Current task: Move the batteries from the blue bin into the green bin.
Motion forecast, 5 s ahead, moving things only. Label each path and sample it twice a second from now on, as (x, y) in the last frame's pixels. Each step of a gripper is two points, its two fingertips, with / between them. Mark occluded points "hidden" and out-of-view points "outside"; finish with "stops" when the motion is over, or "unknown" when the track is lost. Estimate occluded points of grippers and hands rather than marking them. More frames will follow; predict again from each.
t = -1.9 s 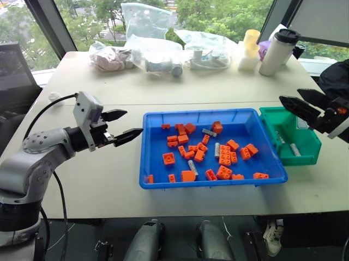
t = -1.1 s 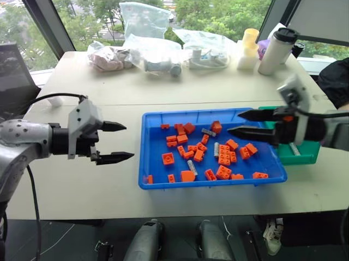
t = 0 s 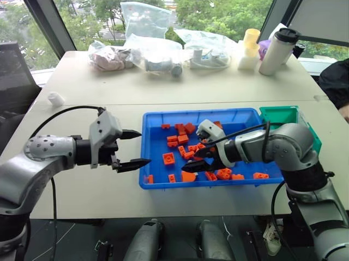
silver battery: (193, 167) (193, 167) (195, 167) (194, 167) (193, 167) (192, 165) (244, 115) (290, 105) (284, 122) hidden hidden
small orange brick: (199, 156) (206, 157) (210, 157) hidden hidden (206, 157) (210, 157) (210, 156) (207, 156) stops
rounded orange brick: (188, 176) (191, 176) (192, 176) (189, 175) (184, 174) (182, 173) (185, 173) (185, 173) stops
left gripper: (142, 134)/(151, 160) (144, 132)/(154, 157) (145, 131)/(156, 156) (145, 131)/(156, 156) (146, 130)/(157, 155) (145, 131)/(156, 155) (162, 119)/(171, 144) (181, 107)/(188, 132) (181, 108)/(188, 133) (173, 118)/(178, 144) (162, 131)/(164, 159)
right gripper: (193, 156)/(181, 169) (195, 152)/(186, 171) (197, 132)/(191, 153) (196, 143)/(199, 168) (188, 150)/(197, 176) (185, 154)/(195, 175) (243, 110)/(236, 120) (295, 95)/(275, 99) (293, 99)/(271, 103) (263, 116)/(246, 129) (224, 131)/(218, 154)

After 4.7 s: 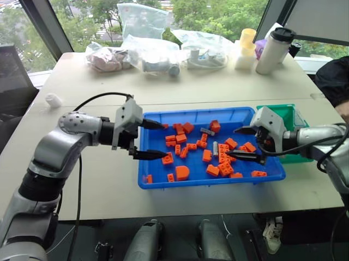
silver battery: (215, 148) (215, 148) (215, 149) (228, 136) (281, 105) (294, 111) hidden hidden hidden hidden (278, 131)
silver battery: (207, 132) (207, 132) (207, 132) (208, 132) (211, 132) (207, 132) (207, 132) (209, 132) (206, 130) (210, 121) (219, 107)
long orange brick: (224, 154) (224, 154) (228, 153) (230, 154) (233, 155) (229, 153) (229, 153) (232, 154) (229, 151) stops
left gripper: (166, 127)/(168, 154) (160, 133)/(162, 162) (158, 132)/(162, 161) (163, 124)/(168, 152) (185, 97)/(194, 123) (187, 100)/(195, 126) (164, 115)/(169, 140) (161, 121)/(167, 146) (162, 121)/(168, 146) (165, 118)/(172, 143) (169, 114)/(176, 139)
right gripper: (233, 131)/(225, 153) (218, 130)/(214, 156) (214, 135)/(215, 159) (228, 130)/(225, 144) (282, 103)/(268, 108) (285, 110)/(272, 115) (238, 113)/(222, 128) (213, 130)/(206, 149) (210, 125)/(205, 145) (215, 117)/(210, 132) (226, 107)/(220, 115)

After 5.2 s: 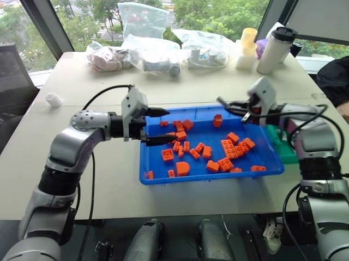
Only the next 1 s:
silver battery: (222, 102) (284, 100) hidden
left gripper: (170, 113)/(178, 137) (195, 108)/(202, 134) (193, 107)/(198, 132)
right gripper: (230, 103)/(224, 108) (288, 104)/(282, 108) (305, 105)/(283, 111)

